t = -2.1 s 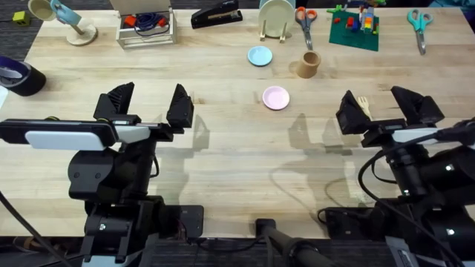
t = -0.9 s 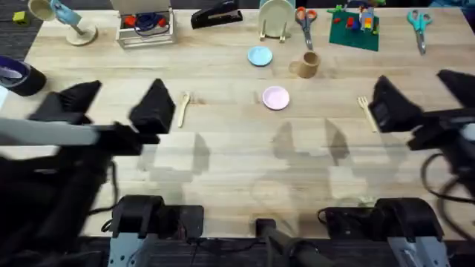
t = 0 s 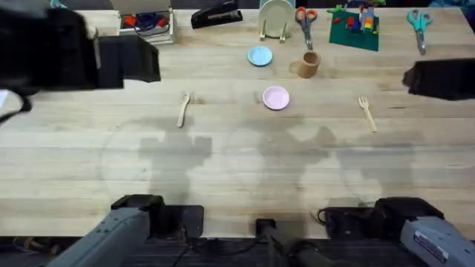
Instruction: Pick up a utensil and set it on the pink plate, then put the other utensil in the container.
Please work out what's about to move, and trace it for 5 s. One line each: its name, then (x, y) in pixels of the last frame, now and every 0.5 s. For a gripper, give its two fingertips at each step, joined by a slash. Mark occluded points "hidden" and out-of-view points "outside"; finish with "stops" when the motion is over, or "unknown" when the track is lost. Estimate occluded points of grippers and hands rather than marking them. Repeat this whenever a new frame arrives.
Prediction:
wooden spoon: (183, 110) (183, 110) (183, 110) (183, 110) (183, 110) (183, 110) (183, 110) (183, 110) (183, 108) (182, 86) (195, 62)
robot's left gripper: (82, 77)/(143, 74) (107, 78)/(159, 76) (122, 80)/(168, 79) (145, 86)/(182, 88) (161, 100)/(193, 104) (171, 102)/(200, 106) (170, 105)/(199, 108) (178, 108)/(190, 109) (185, 108)/(185, 108) (178, 83)/(178, 83) (204, 32)/(204, 32)
robot's right gripper: (411, 74)/(472, 69) (390, 81)/(444, 78) stops

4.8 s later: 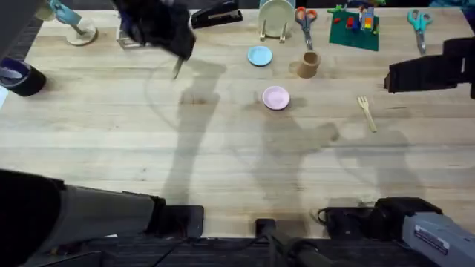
wooden spoon: (181, 59) (217, 66) (253, 73) (274, 80) (274, 86) (273, 92) stops
robot's left gripper: (183, 54)/(183, 54) (242, 36)/(242, 36) (275, 63)/(275, 63) (276, 80)/(276, 80) (275, 90)/(275, 90) (277, 92)/(277, 92) (276, 92)/(277, 93) (274, 91)/(280, 95) (278, 72)/(291, 80) (263, 56)/(292, 75) (242, 48)/(274, 70)

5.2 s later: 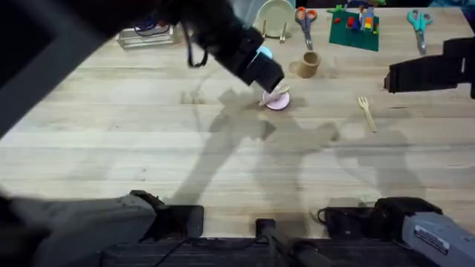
wooden fork: (367, 113) (367, 113) (367, 113) (367, 113) (367, 113) (367, 113) (367, 113) (367, 113) (367, 113) (372, 110) (381, 103)
robot's left gripper: (233, 57)/(265, 80) (246, 65)/(274, 89) (258, 69)/(282, 93) (262, 57)/(284, 84) (258, 54)/(281, 80) stops
robot's right gripper: (390, 81)/(444, 77) (390, 82)/(444, 78) (390, 87)/(444, 84) (398, 89)/(456, 84) (397, 99)/(447, 103) (370, 116)/(410, 112) (363, 112)/(397, 109) (356, 110)/(386, 107) (357, 109)/(385, 107) (371, 106)/(371, 106) (377, 103)/(377, 103)

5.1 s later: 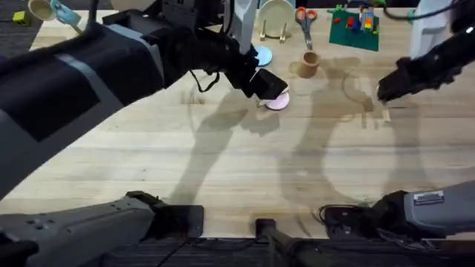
wooden fork: (383, 102) (392, 71) (391, 45) (387, 21) (384, 14) (355, 20) (333, 26) (324, 34) (318, 43) (312, 52) (308, 53)
robot's right gripper: (382, 97)/(382, 97) (393, 62)/(393, 62) (382, 34)/(382, 34) (392, 4)/(392, 4) outside (361, 10)/(361, 10) (334, 22)/(334, 22) (323, 35)/(323, 35) (317, 44)/(317, 43) (315, 47)/(315, 47) (314, 51)/(315, 43)

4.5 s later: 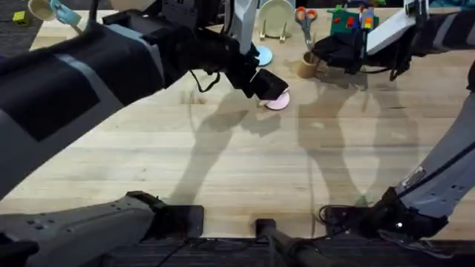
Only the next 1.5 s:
robot's right gripper: (315, 47)/(315, 47) (314, 51)/(315, 43) (314, 55)/(316, 38) (325, 34)/(327, 13)

